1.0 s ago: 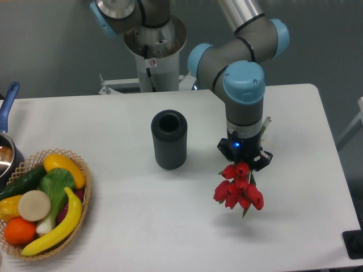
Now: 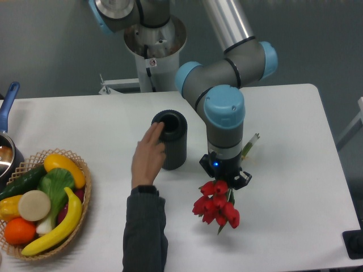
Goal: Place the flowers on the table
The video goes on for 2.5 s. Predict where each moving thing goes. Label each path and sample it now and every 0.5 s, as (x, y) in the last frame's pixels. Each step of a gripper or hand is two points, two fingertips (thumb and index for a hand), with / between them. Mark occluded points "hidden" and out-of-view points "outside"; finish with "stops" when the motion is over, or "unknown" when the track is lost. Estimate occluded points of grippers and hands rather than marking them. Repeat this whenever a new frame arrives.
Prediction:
bunch of red tulips: (222, 194) (215, 202) (208, 209) (204, 214) stops
dark ribbed cylindrical vase: (169, 139) (147, 152) (124, 164) (112, 171) (112, 171) (102, 175)
robot gripper: (222, 183)/(230, 187) (210, 187)/(225, 196) (198, 192)/(220, 206) (189, 192)/(219, 210) (201, 178)/(233, 194) (228, 159)/(260, 174)
human hand: (140, 143)/(159, 123) (111, 172)/(131, 154) (82, 202)/(103, 184) (65, 224)/(85, 207) (96, 195)/(134, 182) (91, 194)/(125, 177)

